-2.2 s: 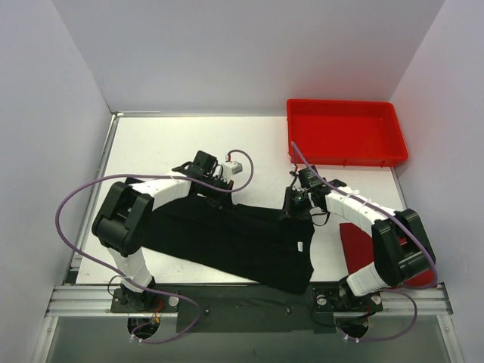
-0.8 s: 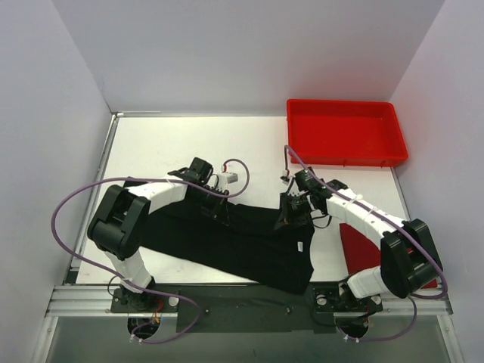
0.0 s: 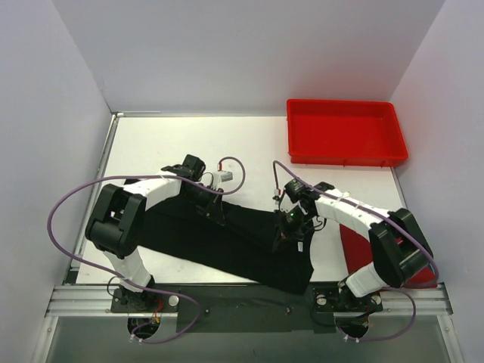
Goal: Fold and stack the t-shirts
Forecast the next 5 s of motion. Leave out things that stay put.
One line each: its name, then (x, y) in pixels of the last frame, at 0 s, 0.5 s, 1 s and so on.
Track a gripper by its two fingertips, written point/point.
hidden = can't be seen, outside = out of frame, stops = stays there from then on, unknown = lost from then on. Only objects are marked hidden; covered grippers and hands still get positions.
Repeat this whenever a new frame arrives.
robot's left gripper: (224, 223)/(224, 223) (214, 227)/(219, 236) (223, 216)/(231, 221) (226, 215)/(235, 219) (226, 212)/(235, 216) (230, 214)/(238, 217) (237, 214)/(237, 214) (231, 208)/(240, 213) (242, 203)/(242, 203) (233, 216)/(233, 216) (203, 184)/(209, 188)
robot's right gripper: (274, 253)/(274, 253) (275, 249)/(283, 250) (273, 230)/(278, 232) (270, 231)/(276, 234) (273, 232)/(273, 232) (275, 218)/(275, 218) (282, 218)/(282, 218) (281, 216)/(289, 217) (270, 223)/(270, 223) (288, 248)/(288, 248) (303, 238)/(311, 239)

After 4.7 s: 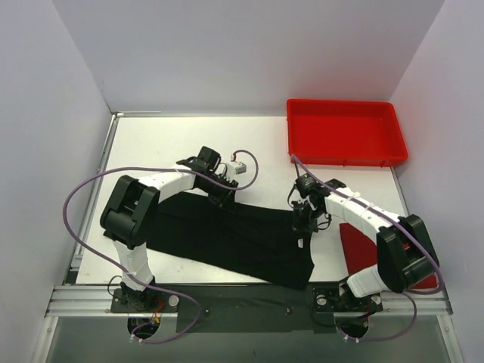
black t-shirt: (221, 233) (221, 233) (219, 232) (203, 211) (204, 207) (209, 209) (209, 209) (208, 209) (207, 206) (205, 201) (217, 196)
robot's left gripper: (231, 207)/(235, 211) (163, 181)/(174, 184) (132, 183)/(148, 186) (123, 186)/(141, 192) (129, 198)/(142, 205) (131, 225)/(143, 232) (127, 217)/(141, 224) (123, 215)/(138, 223) (122, 211)/(137, 218) (134, 211)/(148, 218) (159, 219)/(167, 226)
robot's right gripper: (293, 240)/(293, 240) (306, 218)/(317, 221) (302, 215)/(302, 215) (274, 164)/(274, 164) (264, 149)/(264, 149) (252, 126)/(265, 132) (289, 157)/(304, 159) (297, 180)/(299, 181) (277, 156)/(277, 156) (281, 141)/(281, 141) (279, 123)/(279, 123)

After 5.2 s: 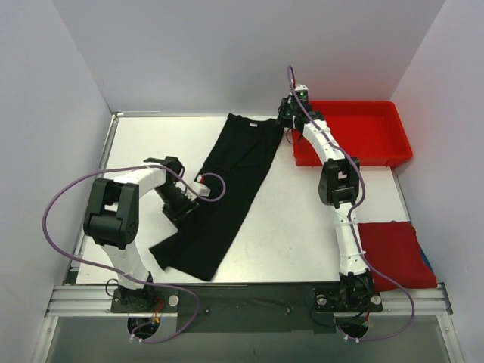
black t-shirt: (222, 197) (227, 200) (228, 200) (228, 200) (237, 203) (244, 204) (243, 207) (244, 194) (244, 180) (245, 175) (245, 173)
robot's left gripper: (177, 227)/(184, 233) (149, 218)/(161, 222) (161, 219)/(156, 240) (174, 244)/(161, 263) (189, 252)/(170, 270) (209, 276)/(189, 291) (212, 282)/(207, 287) (221, 246)/(221, 246) (222, 194)/(222, 194) (222, 175)/(222, 175) (214, 173)/(222, 177)
robot's right gripper: (278, 120)/(283, 121) (269, 117)/(282, 114) (235, 253)/(230, 236) (233, 289)/(226, 278) (252, 280)/(252, 280) (272, 281)/(272, 281) (273, 280)/(273, 280) (271, 253)/(271, 253) (271, 197)/(271, 197) (270, 177)/(270, 177) (272, 173)/(275, 173)

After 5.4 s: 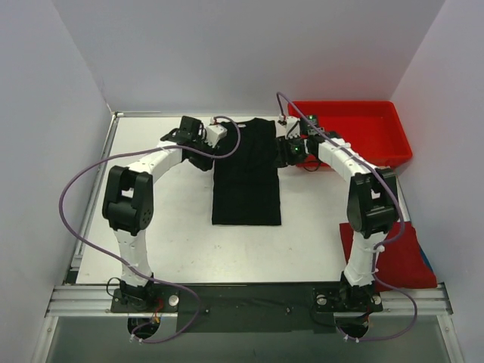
black t-shirt: (246, 172) (246, 172) (246, 173) (247, 189) (245, 222) (242, 229) (245, 219) (251, 211) (257, 206) (261, 205) (261, 205)
robot's left gripper: (205, 162)/(212, 167) (222, 210)/(219, 228) (216, 217)/(215, 224) (212, 226)/(212, 226) (201, 249)/(201, 249) (205, 205)/(205, 205) (215, 189)/(215, 189) (223, 182)/(223, 182) (234, 176)/(234, 177) (226, 148)/(233, 154) (237, 193)/(239, 194)
robot's right gripper: (275, 166)/(281, 164) (274, 227)/(275, 215) (275, 224)/(274, 223) (275, 233)/(275, 233) (279, 261)/(279, 261) (274, 211)/(274, 211) (279, 197)/(279, 197) (284, 191)/(284, 191) (295, 188)/(295, 188) (306, 175)/(312, 175) (283, 213)/(283, 213)

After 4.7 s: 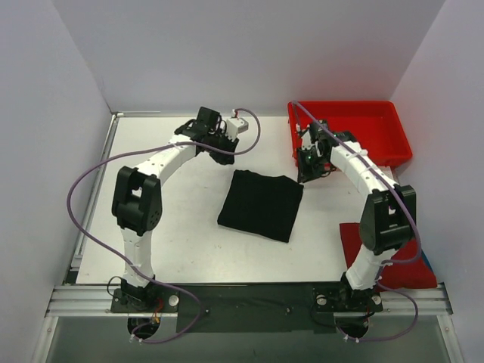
black t-shirt: (261, 205) (262, 205) (262, 206) (264, 207) (264, 207) (261, 207) (290, 218) (341, 238) (370, 244) (376, 248) (382, 250)
robot's left gripper: (232, 160)/(234, 162) (234, 194)/(236, 195) (234, 209)/(237, 212) (230, 223)/(233, 226) (224, 208)/(231, 214) (220, 204)/(228, 211) (214, 198)/(223, 205) (214, 195)/(222, 203) stops
robot's right gripper: (299, 182)/(300, 182) (291, 214)/(291, 214) (275, 219)/(275, 219) (297, 234)/(298, 234) (292, 208)/(306, 214) (287, 208)/(287, 208) (314, 206)/(314, 206) (361, 223)/(361, 223) (386, 220)/(386, 220) (407, 230)/(407, 230) (416, 231)/(416, 231)

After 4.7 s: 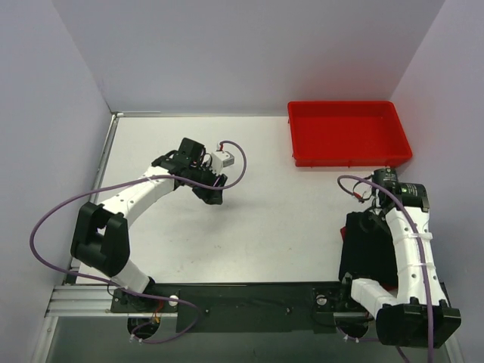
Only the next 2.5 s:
robot's left gripper: (214, 194)/(222, 202) (213, 194)/(222, 202) (210, 192)/(219, 200) (150, 178)/(172, 188) (137, 206)/(163, 205) (136, 212)/(161, 209)
robot's right gripper: (412, 240)/(412, 240) (416, 235)/(417, 234) (392, 190)/(421, 174) (299, 190)/(322, 175) (308, 196)/(332, 190) (308, 204)/(332, 199)

